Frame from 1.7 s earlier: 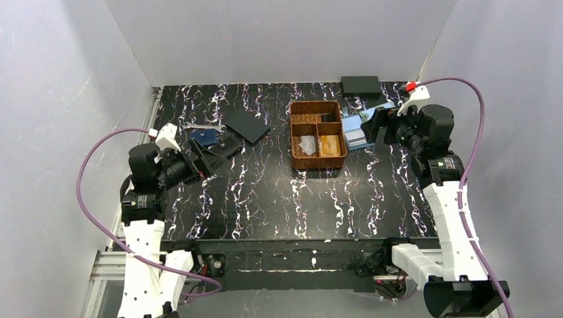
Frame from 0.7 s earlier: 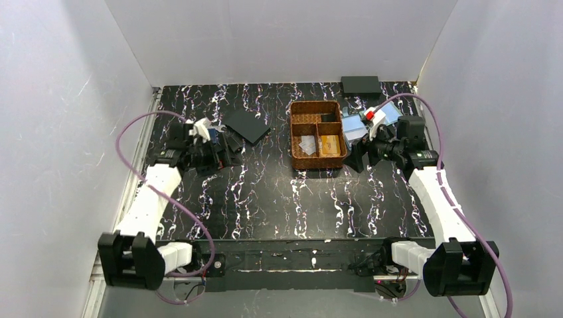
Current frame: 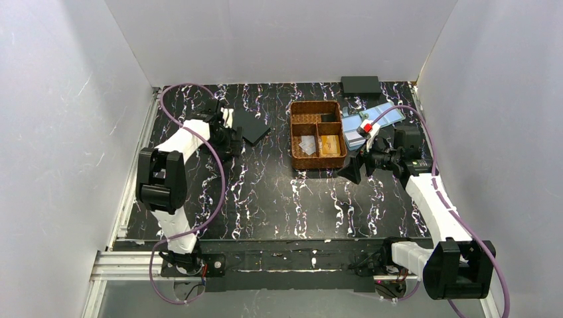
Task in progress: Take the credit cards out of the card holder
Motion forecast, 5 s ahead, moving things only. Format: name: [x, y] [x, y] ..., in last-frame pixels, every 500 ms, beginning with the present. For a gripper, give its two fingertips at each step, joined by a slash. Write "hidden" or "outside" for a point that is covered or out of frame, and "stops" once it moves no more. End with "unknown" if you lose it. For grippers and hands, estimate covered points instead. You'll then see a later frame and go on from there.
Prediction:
black card holder: [226, 148] [226, 148] [226, 148] [227, 148] [232, 154] [259, 186] [285, 215] stops
robot's left gripper: [217, 150]/[238, 152] [205, 149]/[218, 145] [210, 153]/[219, 147] [212, 148]/[216, 144] [218, 150]/[218, 150] [257, 181]/[257, 181] [270, 210]/[277, 208] [268, 195]/[283, 201] [273, 201]/[284, 209] [277, 206]/[282, 209] [279, 210]/[279, 210]

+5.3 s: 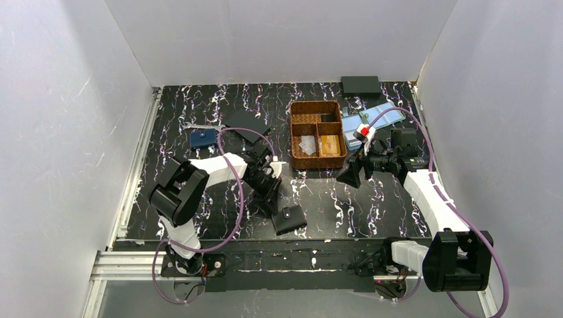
black card holder: [289, 220] [291, 209] [296, 206] [301, 203] [301, 203] [301, 203] [301, 203] [302, 203] stops
robot's left gripper: [279, 211]/[279, 211] [280, 206]/[280, 206] [288, 203]/[291, 202] [270, 192]/[288, 192] [291, 196]/[301, 200] [298, 196]/[308, 200] [298, 197]/[306, 200] [299, 196]/[301, 197] [295, 199]/[295, 199] [297, 198]/[297, 198] [305, 194]/[305, 194]
robot's right gripper: [337, 177]/[347, 161] [328, 186]/[335, 170] [314, 199]/[322, 183] [314, 197]/[322, 181] [316, 197]/[323, 180] [319, 193]/[327, 176] [319, 193]/[327, 176] [319, 193]/[327, 176] [319, 196]/[326, 179] [315, 208]/[316, 186] [310, 210]/[313, 190]

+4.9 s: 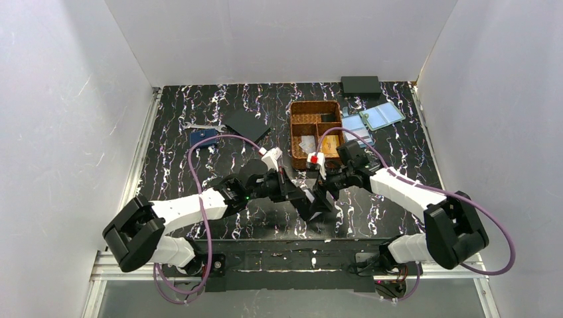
black card holder: [307, 204] [303, 204] [284, 209] [282, 210] [282, 210] [283, 210] [284, 210] [286, 210] [277, 209] [265, 209] [260, 209]
orange credit card: hidden hidden hidden hidden hidden hidden hidden [296, 208] [288, 209] [276, 209] [270, 209]
robot's left gripper: [306, 193]/[306, 193] [281, 199]/[281, 199] [248, 214]/[251, 213] [251, 195]/[267, 193] [282, 207]/[302, 207] [282, 208]/[304, 205] [289, 210]/[296, 209] [286, 213]/[290, 212] [274, 208]/[282, 204] [257, 207]/[267, 205] [256, 206]/[260, 206]
robot's right gripper: [310, 210]/[313, 190] [310, 206]/[316, 188] [310, 204]/[316, 186] [311, 205]/[317, 187] [319, 200]/[325, 181] [320, 198]/[327, 180] [320, 197]/[327, 180] [320, 198]/[326, 180] [319, 199]/[324, 182] [318, 200]/[323, 183] [309, 214]/[311, 195]

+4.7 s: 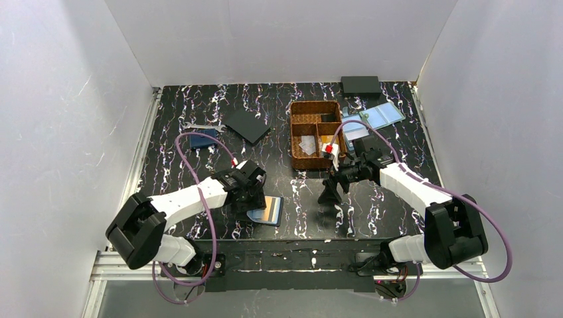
black card holder: [260, 209] [260, 209] [259, 209] [259, 209] [259, 209] [259, 209] [262, 208] [272, 205] [281, 203] stops
orange credit card: [271, 209] [270, 209] [269, 209] [268, 209] [267, 209] [267, 209] [271, 208] [281, 204] [290, 199] stops
robot's left gripper: [255, 207]/[265, 205] [253, 207]/[260, 206] [236, 207]/[246, 205] [241, 196]/[264, 194] [262, 206]/[276, 205] [248, 197]/[260, 194] [230, 207]/[245, 200] [239, 213]/[249, 206] [254, 210]/[254, 210] [263, 220]/[263, 219] [254, 215]/[266, 209]
robot's right gripper: [318, 201]/[323, 183] [309, 214]/[311, 196] [309, 214]/[312, 195] [309, 214]/[312, 195] [309, 214]/[312, 195] [304, 215]/[307, 200] [301, 213]/[305, 199] [301, 214]/[305, 200] [299, 210]/[304, 198] [298, 196]/[306, 192] [294, 199]/[299, 196]

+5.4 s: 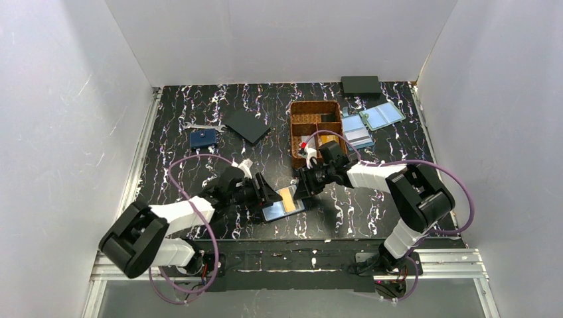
robot's left gripper: [275, 201]/[282, 197] [279, 200]/[285, 196] [281, 199]/[287, 196] [283, 200]/[287, 197] [282, 200]/[286, 197] [284, 198]/[288, 195] stops

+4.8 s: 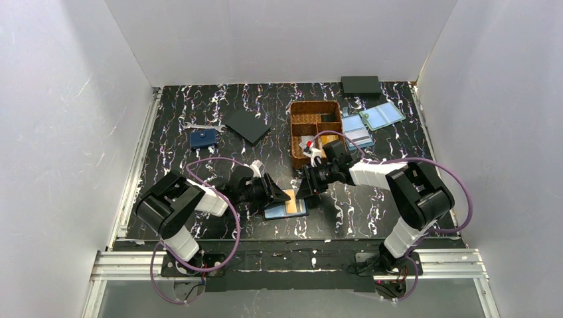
orange credit card: [294, 201] [293, 201] [293, 201] [293, 202] [292, 202] [292, 202] [291, 203] [290, 203] [288, 204] [283, 206] [278, 207]
robot's left gripper: [287, 200]/[291, 197] [287, 200]/[290, 197] [287, 201]/[288, 199] [287, 202]/[287, 202] [284, 202]/[284, 202] [282, 202]/[285, 200] [285, 202]/[289, 199] [287, 203]/[287, 203] [282, 205]/[282, 205] [274, 205]/[274, 205] [273, 206]/[273, 206]

